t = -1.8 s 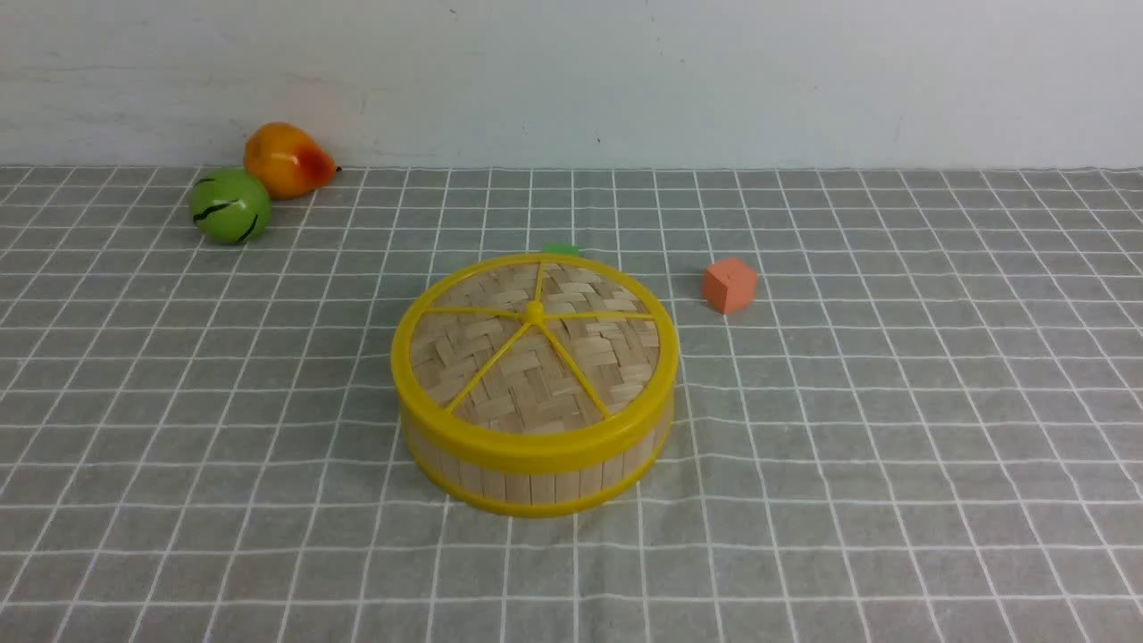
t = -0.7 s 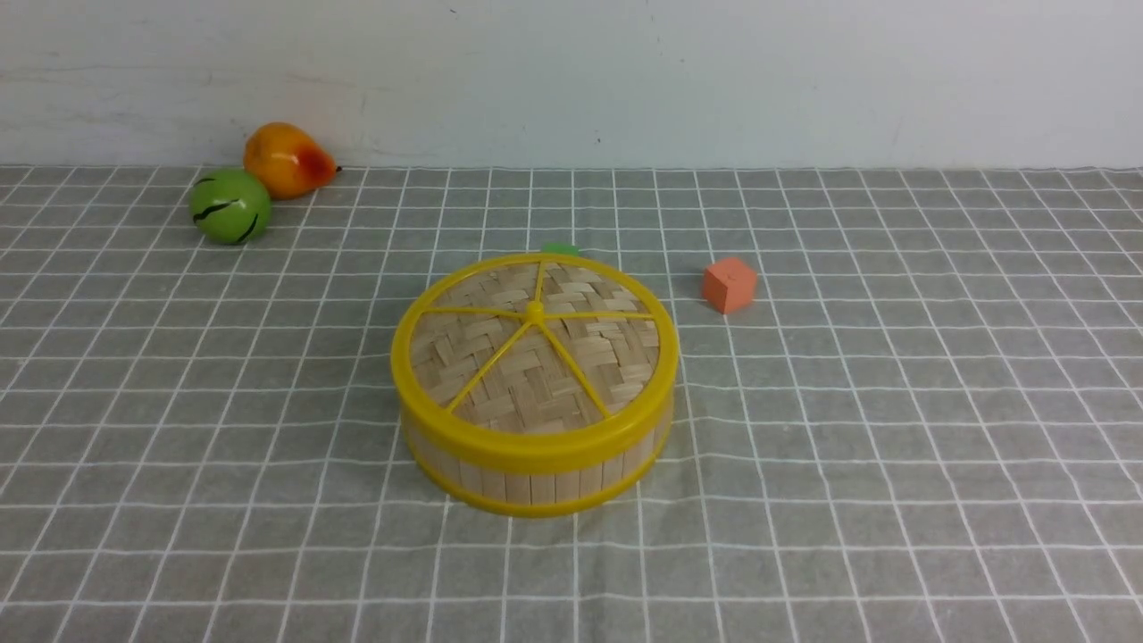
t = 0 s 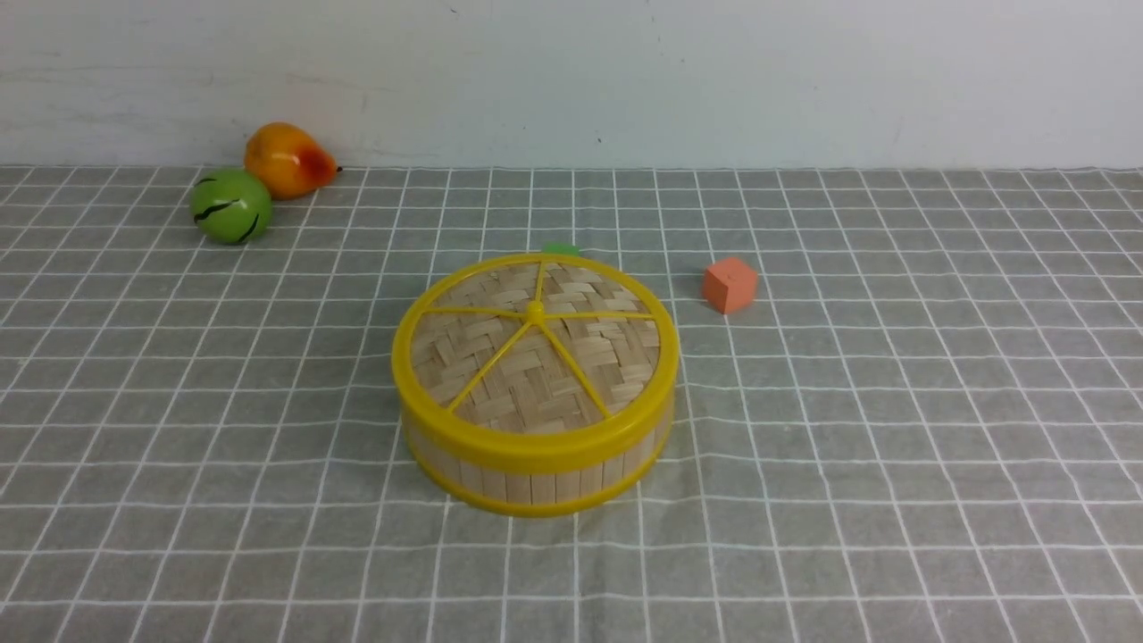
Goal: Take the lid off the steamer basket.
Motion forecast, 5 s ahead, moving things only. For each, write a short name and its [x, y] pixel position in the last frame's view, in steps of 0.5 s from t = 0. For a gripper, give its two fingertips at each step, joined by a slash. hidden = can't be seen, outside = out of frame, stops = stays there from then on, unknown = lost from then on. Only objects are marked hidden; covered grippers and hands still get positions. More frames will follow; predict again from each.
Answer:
yellow-rimmed woven bamboo steamer lid: [536, 355] [536, 355] [536, 355] [536, 355] [536, 355] [536, 355] [536, 355] [536, 355] [536, 355] [536, 355] [479, 256]
robot's left gripper: outside outside outside outside [237, 281]/[273, 276] [491, 231]/[498, 232] [495, 296]/[550, 307] [524, 273]/[569, 288] [508, 291]/[552, 307] [526, 306]/[545, 311] [507, 245]/[524, 249]

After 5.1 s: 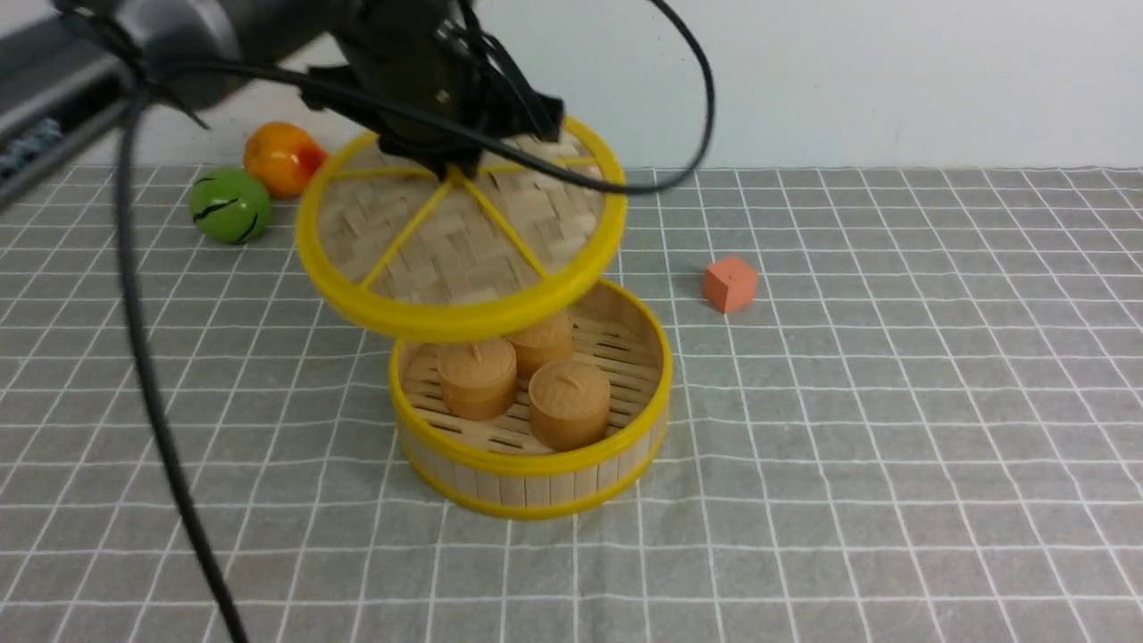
yellow-rimmed woven bamboo steamer lid: [461, 223] [214, 274] [252, 389] [252, 393] [252, 397] [256, 385] [261, 393] stops
robot's left gripper: [448, 162]/[467, 164] [170, 259]/[190, 259] [248, 359]/[265, 359] [221, 344]/[268, 344] [235, 353]/[253, 354] [249, 327]/[270, 326] [182, 202]/[217, 198] outside outside outside outside

